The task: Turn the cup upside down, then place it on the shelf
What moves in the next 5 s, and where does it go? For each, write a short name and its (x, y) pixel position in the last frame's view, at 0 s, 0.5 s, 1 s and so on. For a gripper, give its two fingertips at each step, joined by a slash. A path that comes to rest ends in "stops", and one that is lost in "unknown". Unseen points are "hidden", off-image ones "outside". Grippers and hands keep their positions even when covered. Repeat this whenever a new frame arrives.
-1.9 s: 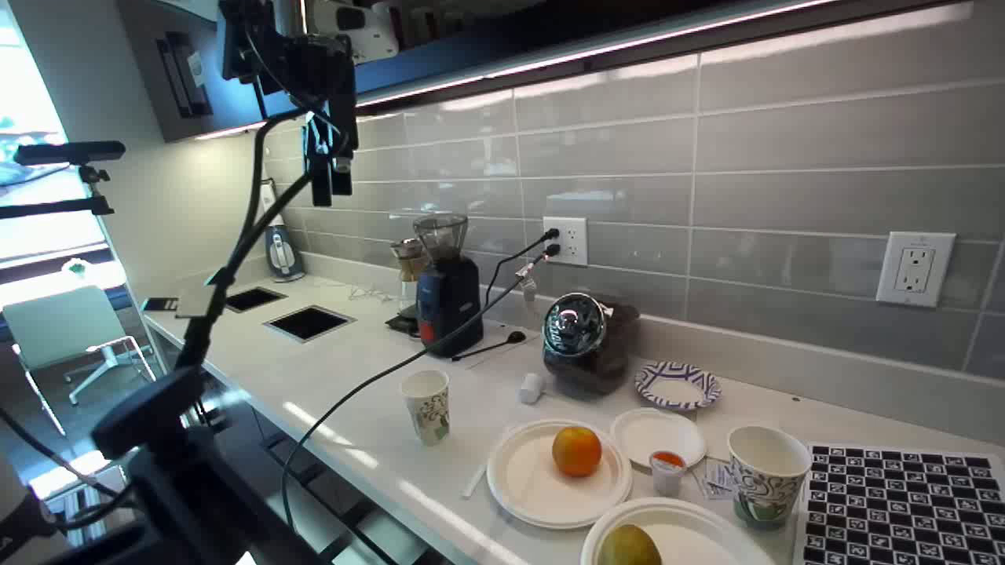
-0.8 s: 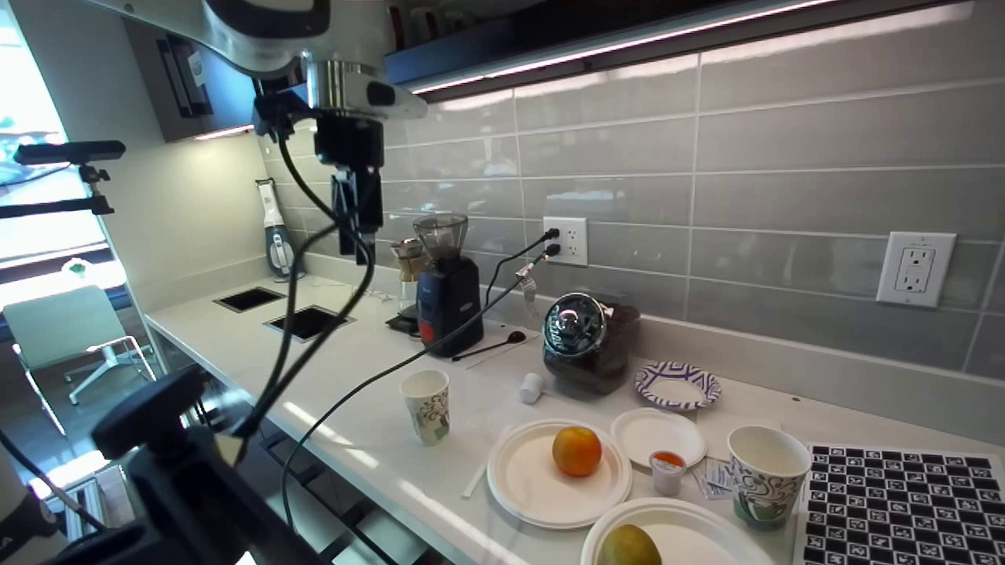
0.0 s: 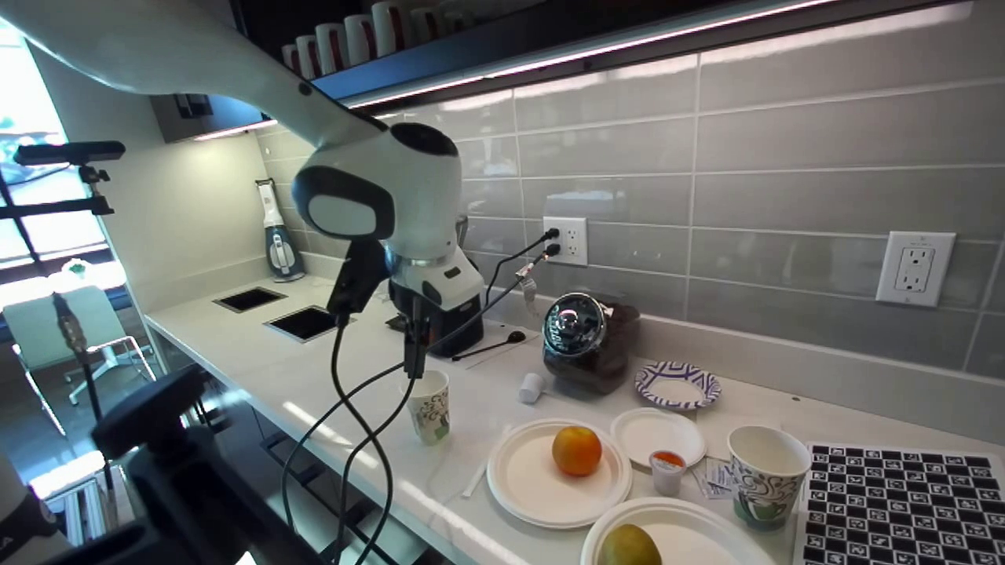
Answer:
gripper: (415, 376)/(420, 335) (418, 405)/(433, 362) (422, 404)/(437, 360) (435, 416)/(460, 372) (439, 434)/(464, 392) (445, 435)/(471, 398) (440, 432)/(466, 397) (433, 436)/(460, 404) (425, 444)/(450, 413) (419, 448)/(442, 418) (413, 446)/(435, 417)

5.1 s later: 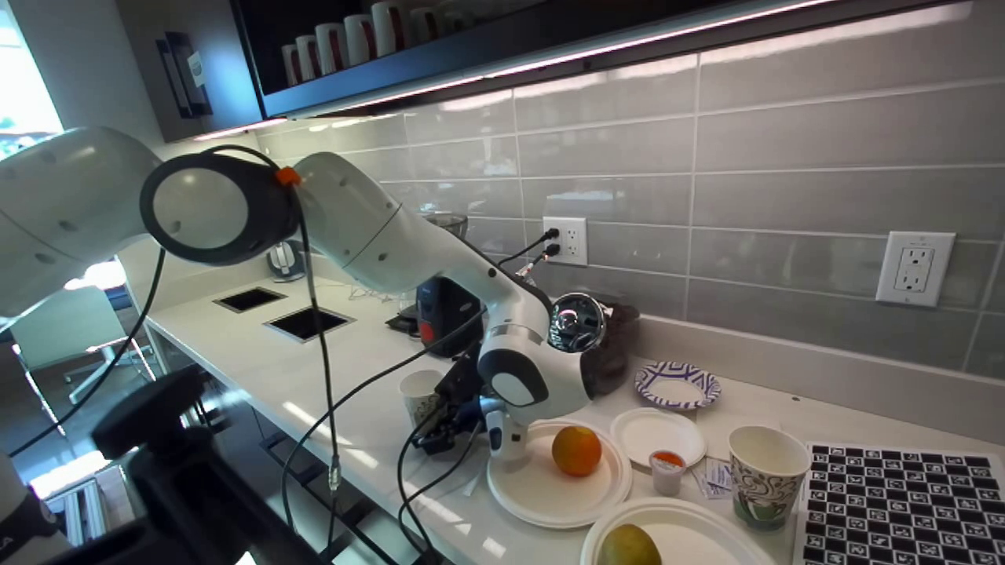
patterned paper cup: (427, 406) (428, 405) (435, 398) (435, 390) (426, 375) (419, 356) (418, 356) (425, 359) (453, 343) (457, 304) (439, 257)
gripper: (413, 445)/(434, 417) (417, 440)/(433, 419) (430, 436)/(444, 415) (432, 427)/(445, 405) (431, 412)/(443, 389) (434, 385)/(444, 359) (433, 388)/(443, 362) (452, 387)/(456, 363) (491, 363)/(487, 343) (523, 287)/(511, 269) (491, 258)/(481, 240)

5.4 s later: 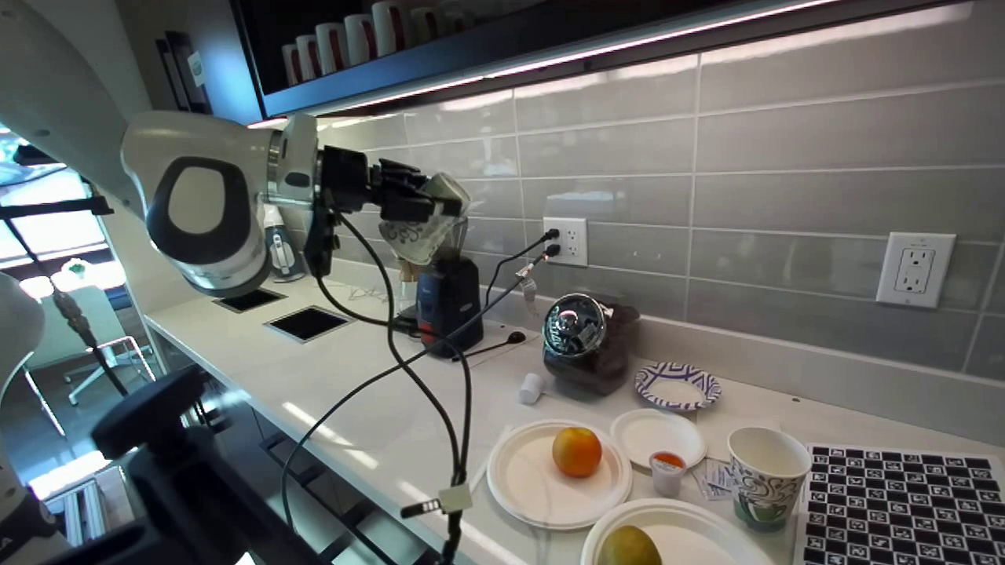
patterned paper cup: (424, 220) (417, 182) (406, 134) (387, 77) (364, 35) (344, 4) hidden hidden hidden hidden hidden
gripper: (458, 209)/(450, 191) (445, 157)/(438, 142) (437, 114)/(430, 102) (410, 32)/(407, 24) outside outside outside outside outside outside outside

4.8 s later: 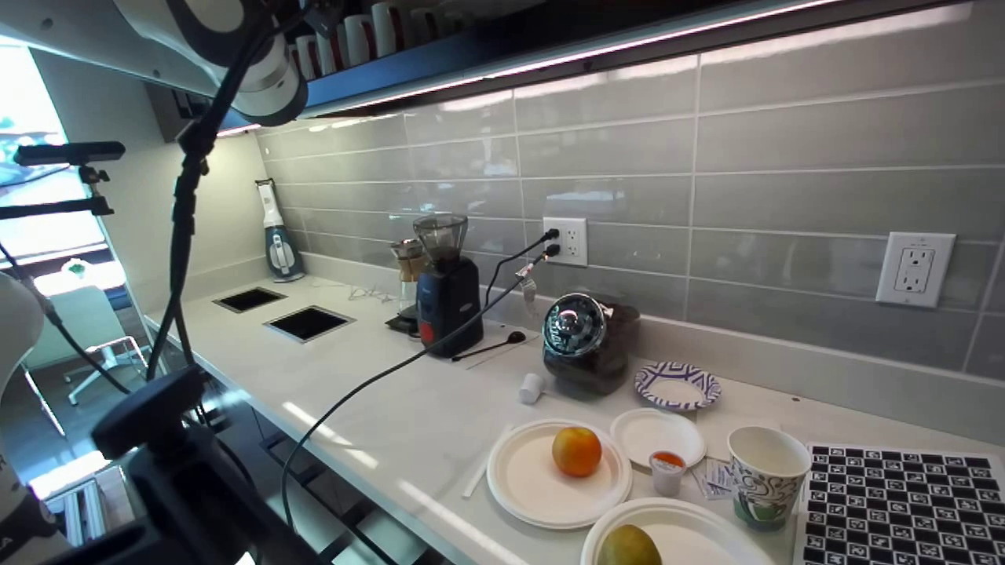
patterned paper cup: hidden hidden hidden (438, 4) (446, 6) (459, 7) (465, 9) stops

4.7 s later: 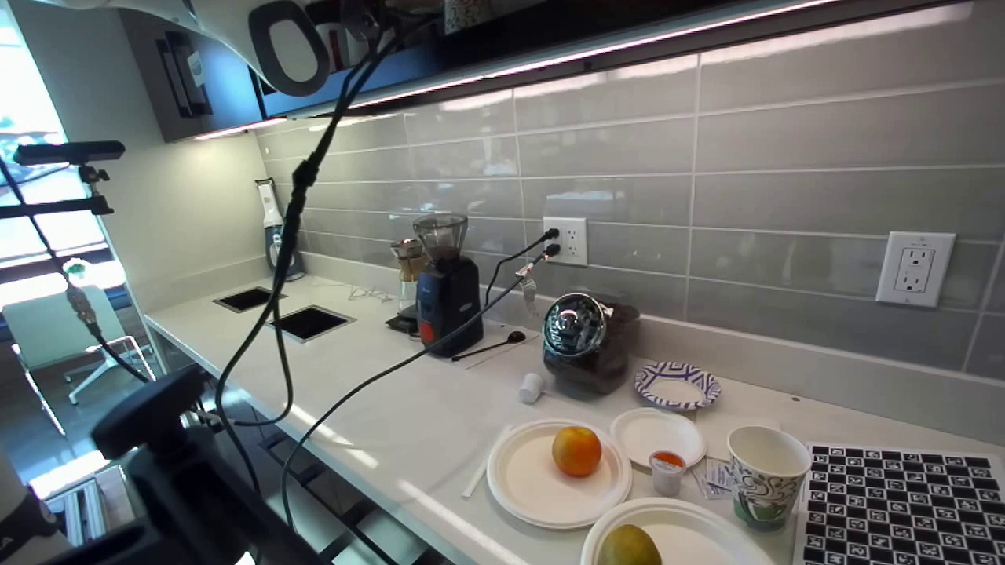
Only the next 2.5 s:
gripper: outside outside outside (423, 24)/outside (408, 101)/(408, 48) (390, 159)/(405, 107)

